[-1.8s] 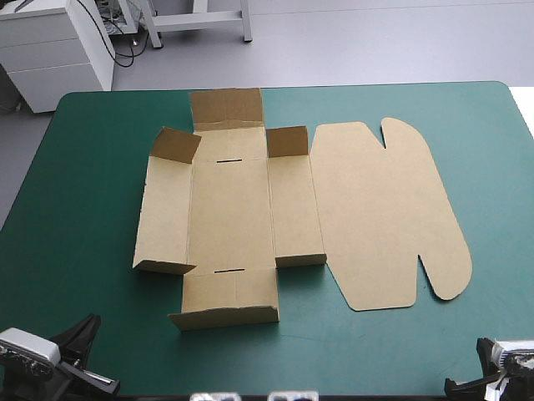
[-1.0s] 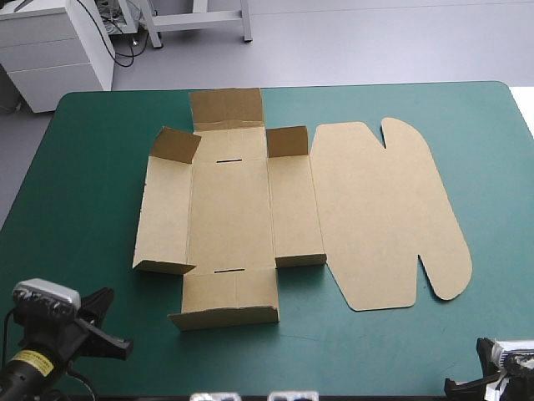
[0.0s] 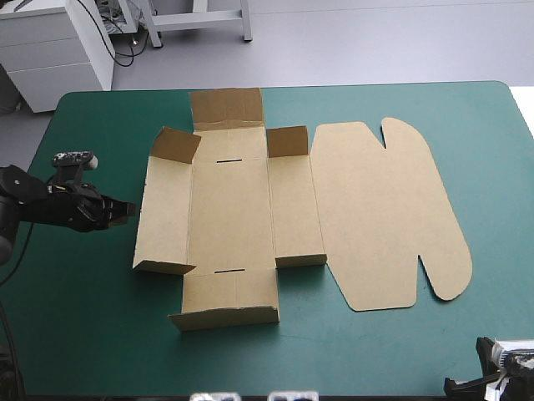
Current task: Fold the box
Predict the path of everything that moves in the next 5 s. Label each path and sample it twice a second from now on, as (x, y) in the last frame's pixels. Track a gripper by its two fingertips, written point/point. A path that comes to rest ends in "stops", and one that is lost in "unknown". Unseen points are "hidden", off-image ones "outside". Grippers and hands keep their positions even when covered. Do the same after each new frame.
brown cardboard box: (299, 211) (299, 211) (299, 211) (299, 211) (299, 211) (300, 211) (291, 213) (272, 211) (299, 257) (295, 262) (300, 264)
left gripper: (134, 208)/(126, 220) (140, 210)/(136, 228) (142, 206)/(139, 221) (153, 225)/(142, 232) (167, 235)/(153, 237) (175, 235)/(166, 237) (165, 230)/(159, 232) (153, 197)/(148, 198) (204, 191)/(199, 187) (248, 151)/(245, 144) (249, 149)/(247, 140)
right gripper: (446, 385)/(479, 340) (446, 385)/(479, 340) (446, 385)/(479, 340) (446, 385)/(480, 340) (446, 385)/(480, 340) (446, 385)/(480, 340) (445, 385)/(479, 339) (442, 383)/(475, 337) (440, 384)/(471, 337) stops

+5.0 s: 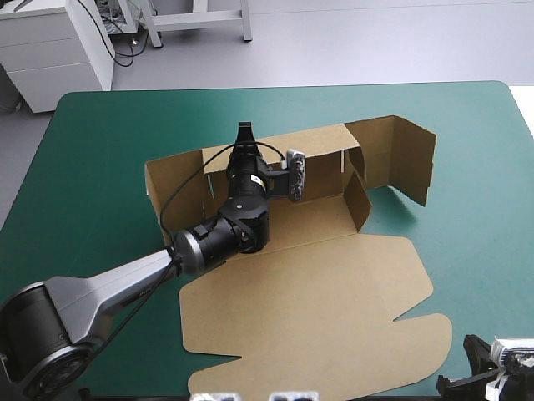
brown cardboard box: (300, 264) (308, 272) (308, 276) (307, 277) (308, 277) (306, 276) (303, 276) stops
left gripper: (249, 149)/(247, 140) (260, 160)/(259, 150) (263, 171)/(262, 163) stops
right gripper: (438, 383)/(467, 338) (431, 354)/(458, 319) (421, 330)/(445, 301) (415, 236)/(436, 210) (396, 155)/(407, 144) (382, 139)/(388, 136) (379, 154)/(384, 151) (379, 179)/(384, 174) (375, 232)/(381, 225) (372, 236)/(369, 227) (361, 230)/(358, 221)

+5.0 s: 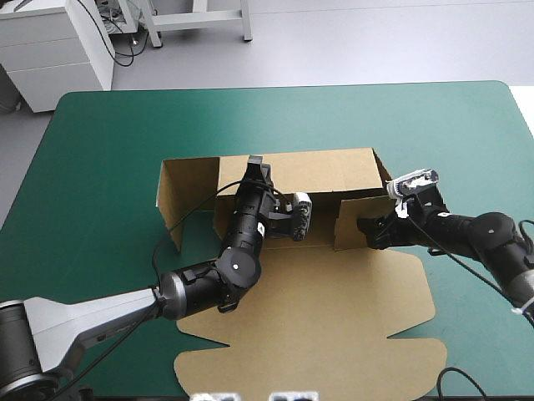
left gripper: (266, 172)/(265, 165) (264, 172)/(263, 164) (262, 171)/(261, 164) (263, 171)/(262, 164) (267, 179)/(266, 165) (272, 187)/(272, 167) (283, 201)/(285, 181) (282, 220)/(285, 197) (237, 244)/(237, 203) (186, 262)/(184, 209) (143, 245)/(139, 210)
right gripper: (361, 230)/(358, 221) (354, 226)/(360, 210) (349, 223)/(362, 201) (349, 222)/(362, 202) (346, 217)/(360, 199) (343, 210)/(358, 195) (338, 197)/(354, 184) (341, 195)/(357, 183) (342, 196)/(358, 184) stops

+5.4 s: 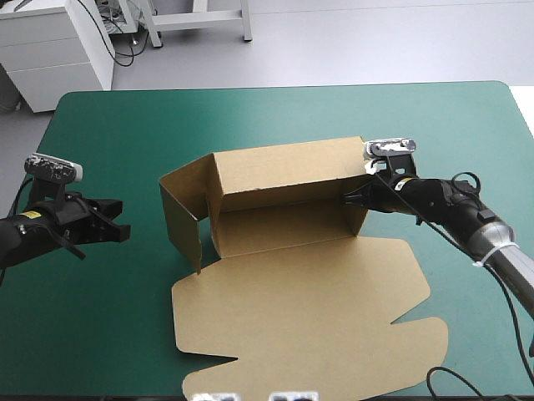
brown cardboard box: (300, 271) (301, 275) (304, 282) (306, 277) (309, 272) (306, 269) (305, 267) (305, 267) (305, 267) (305, 267) (309, 254)
left gripper: (128, 232)/(121, 206) (120, 213)/(113, 196) (119, 208)/(111, 192) (120, 206)/(114, 191) (121, 207)/(115, 192) (121, 208)/(116, 193) (122, 209)/(117, 194) (123, 211)/(118, 196) (124, 212)/(119, 197) (124, 214)/(121, 199) (127, 209)/(123, 196)
right gripper: (345, 199)/(360, 188) (348, 199)/(363, 190) (359, 196)/(372, 193) (364, 183)/(374, 185) (352, 172)/(362, 172) (348, 169)/(360, 168) (343, 166)/(360, 163) (344, 162)/(366, 159) (352, 166)/(367, 165) (348, 187)/(372, 184) (360, 187)/(383, 183)

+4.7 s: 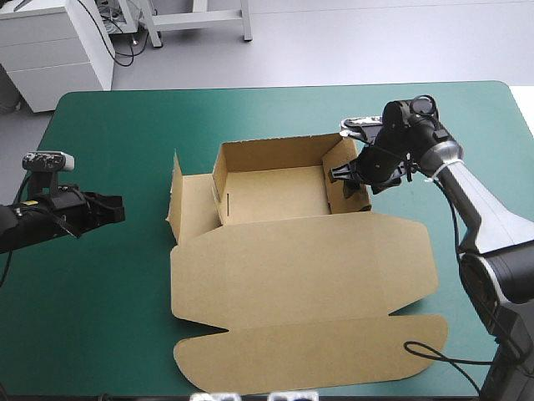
brown cardboard box: (305, 267) (312, 245) (319, 223) (308, 211) (292, 217) (297, 222) (307, 228) (306, 229) (304, 228) (307, 229) (311, 231)
left gripper: (124, 215)/(121, 200) (129, 205)/(125, 193) (134, 196)/(129, 187) (144, 193)/(141, 185) (166, 196)/(164, 188) (179, 196)/(178, 188) (188, 188)/(187, 181) (187, 182)/(186, 176) (186, 178)/(184, 171) (194, 178)/(192, 171) (201, 177)/(200, 171)
right gripper: (347, 195)/(374, 192) (369, 180)/(390, 177) (392, 164)/(406, 162) (395, 153)/(406, 151) (367, 152)/(378, 151) (362, 153)/(373, 151) (357, 159)/(369, 157) (354, 160)/(366, 157) (351, 159)/(363, 156) (349, 160)/(361, 157) (347, 161)/(359, 158)

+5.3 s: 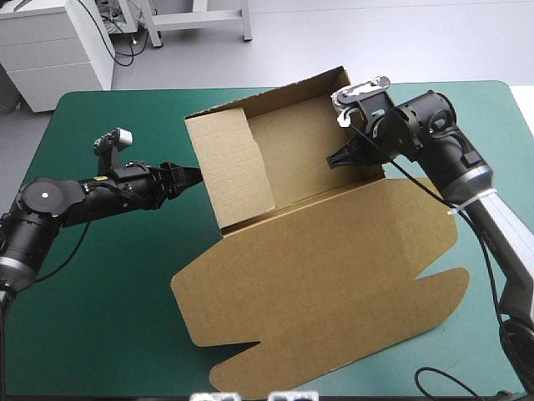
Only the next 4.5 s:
brown cardboard box: (313, 231) (317, 233) (315, 235) (318, 231) (309, 237) (309, 235) (318, 229) (320, 226) (311, 226) (288, 242)
left gripper: (206, 177)/(204, 170) (213, 171)/(212, 163) (208, 183)/(206, 176) (200, 179)/(198, 171) (200, 178)/(198, 171) (202, 178)/(199, 171) (207, 176)/(204, 170) (207, 173)/(202, 170) (201, 171)/(192, 173) (196, 176)/(184, 177)
right gripper: (346, 162)/(358, 158) (347, 164)/(359, 160) (345, 164)/(357, 160) (345, 158)/(357, 154) (328, 162)/(340, 157) (322, 160)/(334, 155) (326, 157)/(338, 152) (332, 153)/(344, 149) (335, 150)/(346, 147) (333, 167)/(344, 165)

